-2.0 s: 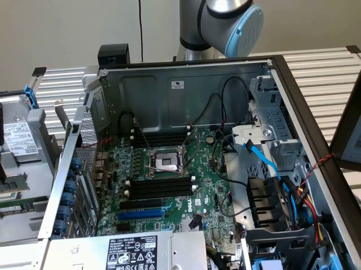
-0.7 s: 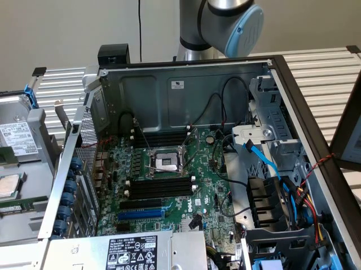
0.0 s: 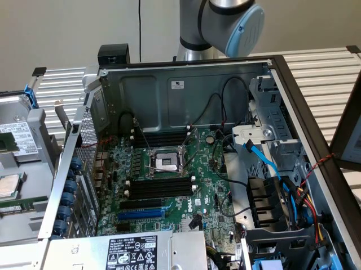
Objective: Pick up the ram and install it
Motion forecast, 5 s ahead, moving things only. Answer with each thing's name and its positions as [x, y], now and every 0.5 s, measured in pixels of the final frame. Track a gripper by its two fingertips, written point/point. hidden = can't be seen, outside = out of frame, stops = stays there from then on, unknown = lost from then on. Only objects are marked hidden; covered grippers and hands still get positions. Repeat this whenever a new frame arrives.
green RAM stick: [6, 143] [8, 134] [10, 127] [11, 123] [12, 119] [14, 118] [18, 117] [22, 115] [30, 114] [45, 113] [61, 111]
black two-finger gripper: outside outside outside outside [1, 117]/[2, 114] [3, 117]/[5, 114] [14, 115]/[15, 112] [27, 113]/[28, 110] [43, 111]/[44, 108] [58, 110]/[60, 106] [74, 108]/[75, 105]

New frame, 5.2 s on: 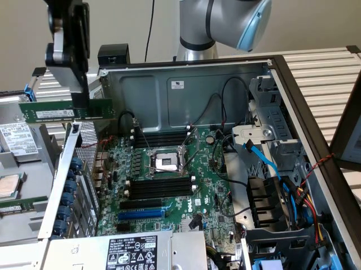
green RAM stick: [67, 111] [82, 109] [98, 108] [113, 107] [128, 106] [143, 104] [147, 100] [148, 96] [150, 91] stops
black two-finger gripper: [81, 108]/[82, 105] [96, 107]/[97, 103] [112, 106]/[113, 102] [128, 104]/[128, 101] [143, 103]/[144, 100] [158, 102]/[158, 99] [162, 98]/[162, 95] [163, 93]/[163, 90] [164, 88]/[164, 85] stops

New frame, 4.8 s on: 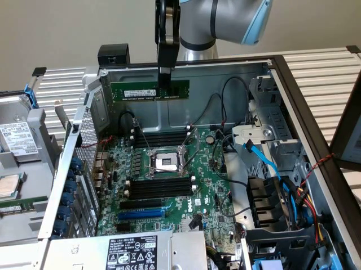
green RAM stick: [150, 91] [150, 92] [151, 95] [151, 101] [152, 107] [153, 112] [153, 117] [154, 123] [155, 128] [156, 133] [156, 138]
black two-finger gripper: [164, 88]/[164, 85] [164, 90]/[164, 86] [165, 93]/[165, 89] [165, 98]/[165, 95] [165, 104]/[165, 101] [166, 109]/[166, 106] [166, 115]/[166, 111] [167, 120]/[167, 117] [167, 126]/[167, 123] [168, 131]/[168, 128] [169, 136]/[169, 133]

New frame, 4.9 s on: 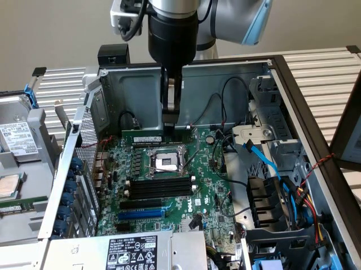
green RAM stick: [156, 137] [157, 142] [158, 146] [158, 150] [158, 155] [159, 159] [159, 164] [159, 168] [159, 171] [160, 175] [159, 177]
black two-finger gripper: [169, 136]/[169, 132] [169, 140]/[169, 137] [169, 144]/[169, 141] [170, 148]/[170, 145] [170, 153]/[170, 150] [170, 157]/[170, 154] [170, 162]/[170, 159] [171, 166]/[171, 162] [171, 169]/[171, 166] [171, 173]/[171, 169] [171, 176]/[171, 172]

